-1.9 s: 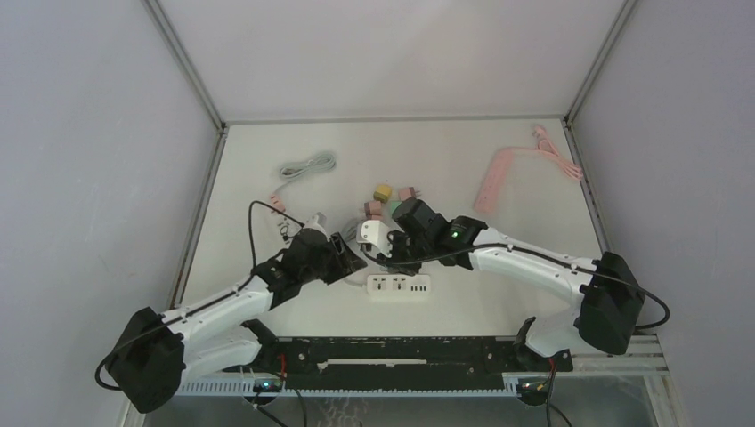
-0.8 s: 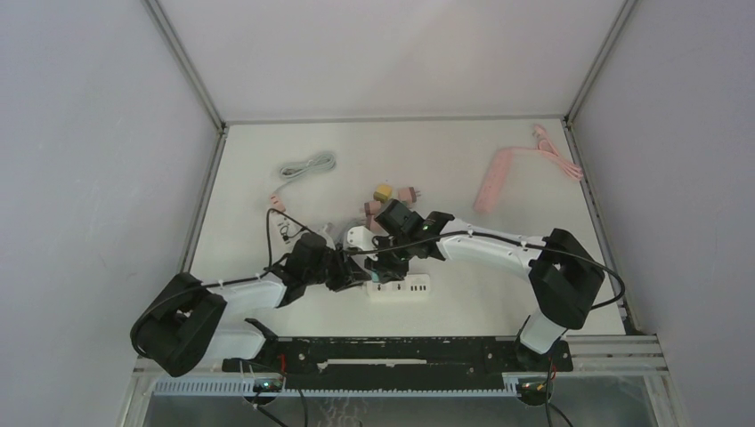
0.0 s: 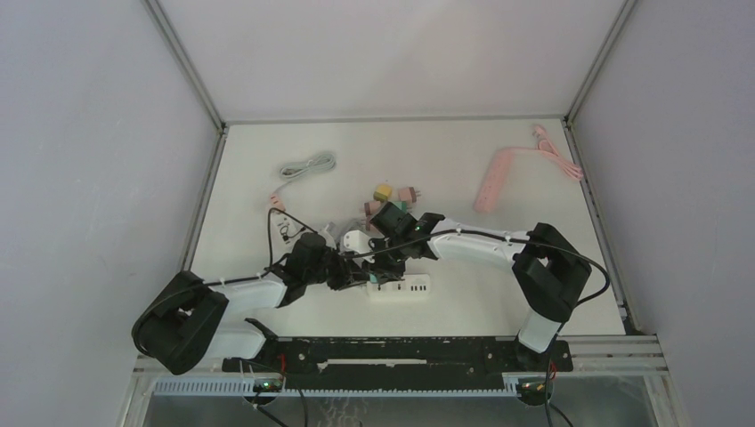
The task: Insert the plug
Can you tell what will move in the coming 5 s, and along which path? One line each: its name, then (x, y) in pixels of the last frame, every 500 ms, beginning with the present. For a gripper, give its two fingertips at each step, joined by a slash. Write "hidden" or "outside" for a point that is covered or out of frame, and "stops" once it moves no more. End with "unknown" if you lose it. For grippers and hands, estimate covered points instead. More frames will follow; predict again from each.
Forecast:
robot's left gripper: (367, 279)/(370, 277) (366, 278)/(368, 277) (366, 277)/(368, 276) (367, 277)/(368, 276) (362, 278)/(364, 276) (352, 282)/(357, 279) (321, 251)/(338, 246) (264, 219)/(300, 214) (253, 226)/(290, 220) stops
robot's right gripper: (380, 279)/(380, 271) (380, 279)/(379, 271) (380, 282)/(380, 274) (381, 283)/(380, 274) (377, 282)/(377, 274) (386, 287)/(385, 269) (384, 254)/(392, 228) (391, 214)/(415, 192) (388, 200)/(418, 190) (391, 203)/(415, 198) (391, 205)/(413, 204)

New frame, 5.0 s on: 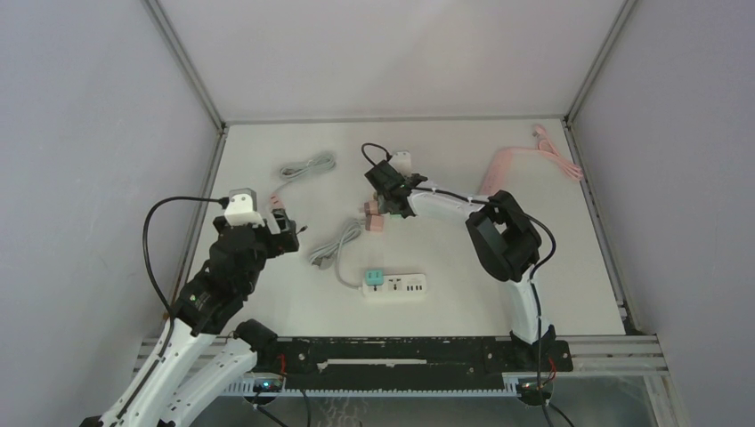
green plug adapter: (398, 209) (398, 209) (398, 209) hidden hidden hidden (378, 239) (370, 241) (365, 244) (361, 244) (357, 243)
robot's left gripper: (256, 227)/(293, 222) (257, 226)/(294, 222) (258, 226)/(295, 222) (262, 227)/(298, 223) (281, 232)/(313, 226) (304, 235)/(332, 228) (335, 233)/(355, 227) (358, 234)/(371, 230) (368, 238)/(374, 236) (367, 235)/(372, 233) (352, 236)/(356, 230)
robot's right gripper: (391, 205)/(413, 204) (390, 205)/(410, 205) (394, 205)/(410, 205) (404, 212)/(419, 212) (399, 222)/(415, 217) (388, 239)/(400, 227) (374, 243)/(383, 226) (367, 249)/(374, 230) (363, 251)/(369, 232) (361, 255)/(369, 227) (359, 264)/(365, 232)

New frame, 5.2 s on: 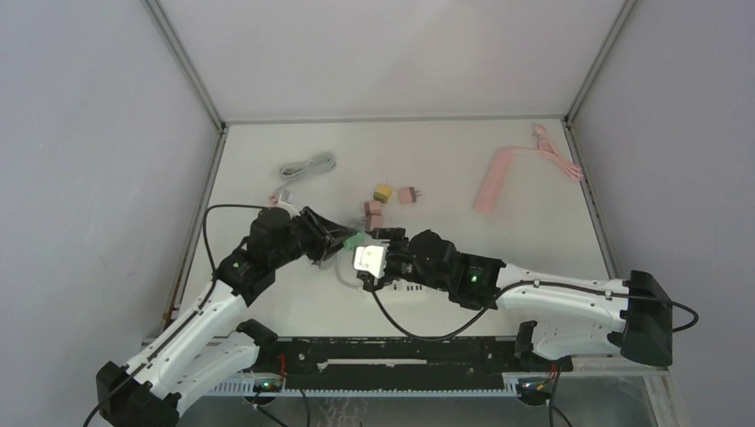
green plug adapter: (355, 242) (352, 240) (352, 239) (353, 243) (363, 248) hidden hidden hidden hidden (393, 262) (391, 265)
robot's left gripper: (350, 237)/(354, 231) (350, 235)/(352, 227) (352, 237)/(354, 229) (354, 243)/(356, 235) (345, 244)/(351, 229) (330, 258)/(343, 245) (326, 273)/(341, 263) (329, 281)/(338, 277) (335, 266)/(339, 265) (330, 251)/(332, 251) (336, 248)/(338, 248)
robot's right gripper: (360, 263)/(365, 233) (354, 253)/(359, 227) (353, 243)/(356, 228) (357, 249)/(358, 236) (369, 252)/(370, 247) (386, 250)/(388, 242) (398, 253)/(399, 244) (402, 256)/(403, 247) (400, 257)/(402, 249) (397, 262)/(398, 255) (393, 267)/(393, 260)

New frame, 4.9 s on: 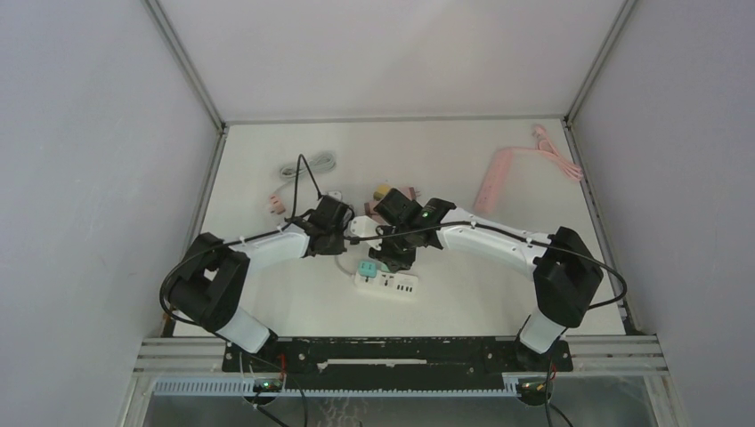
teal plug adapter: (368, 269) (368, 269) (368, 269) (368, 269) (368, 269) (368, 269) (367, 269) (367, 269) (367, 270) (363, 267) (346, 250)
white power strip: (387, 283) (387, 283) (387, 283) (387, 283) (387, 283) (387, 283) (386, 283) (386, 283) (385, 284) (380, 282) (361, 267)
robot's left gripper: (336, 248)/(338, 248) (337, 248)/(339, 248) (337, 248)/(339, 248) (337, 248)/(339, 248) (337, 247)/(338, 247) (336, 247)/(338, 247) (335, 247)/(339, 247) (322, 237)/(337, 235) (268, 217)/(302, 210) (235, 218)/(273, 209) (227, 221)/(266, 210)
robot's right gripper: (393, 267)/(393, 259) (393, 271)/(394, 264) (391, 273)/(392, 266) (391, 274)/(392, 267) (388, 275)/(389, 268) (389, 276)/(390, 269) (387, 279)/(389, 268) (387, 285)/(394, 255) (400, 298)/(411, 270) (396, 296)/(406, 275) (370, 279)/(382, 264)

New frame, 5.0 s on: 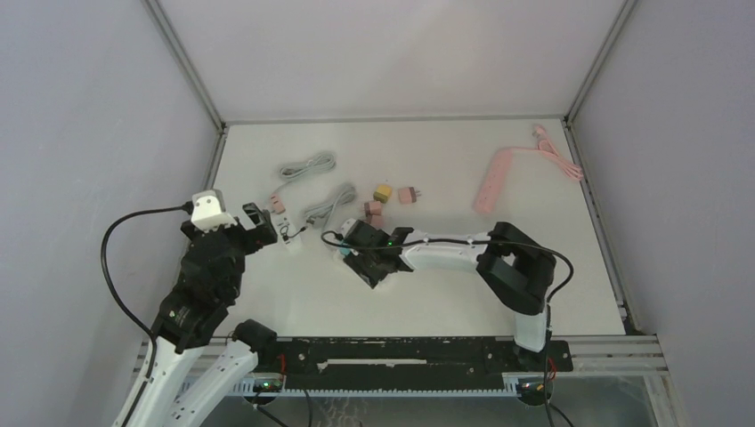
teal plug adapter: (346, 250) hidden hidden (326, 205) stops
white power strip: (361, 267) (339, 238) (335, 227) stops
pink power strip: (494, 180) (494, 180) (494, 180) (494, 180) (494, 180) (494, 180) (491, 182) (485, 185) (475, 156) (470, 119) (457, 174)
robot's right gripper: (369, 278)/(381, 264) (335, 248)/(350, 238) (325, 228)/(347, 217) (344, 213)/(372, 199) (419, 196)/(453, 191) (487, 188)/(511, 203) (483, 190)/(495, 204) (477, 194)/(480, 199) (474, 165)/(477, 170) (470, 111)/(472, 115) (456, 194)/(458, 198)

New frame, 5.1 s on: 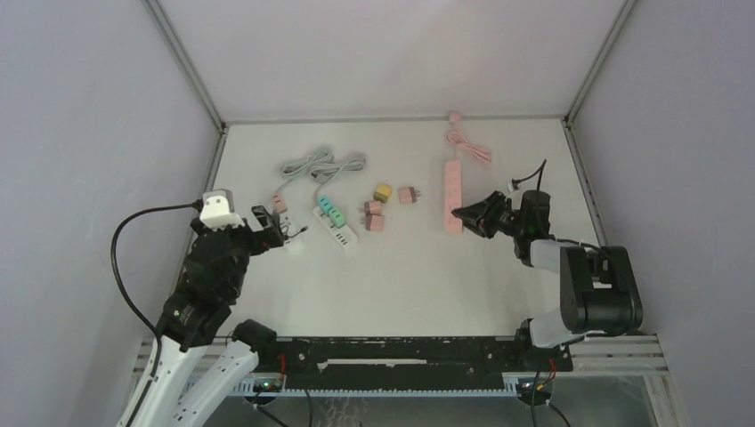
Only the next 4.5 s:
pink power strip: (453, 197) (451, 230) (453, 236) stops
robot's left gripper: (238, 220)/(276, 213) (240, 220)/(278, 213) (241, 220)/(279, 213) (245, 220)/(282, 214) (269, 217)/(305, 216) (322, 204)/(354, 210) (354, 207)/(381, 212) (365, 213)/(385, 216) (365, 219)/(382, 222) (368, 219)/(382, 222)
robot's right gripper: (455, 211)/(457, 216) (450, 245)/(452, 250) (454, 258)/(462, 268) (456, 242)/(471, 254) (442, 224)/(467, 232) (449, 218)/(478, 223) (467, 227)/(498, 232) (470, 230)/(501, 236) (465, 231)/(496, 236) (453, 232)/(482, 237)

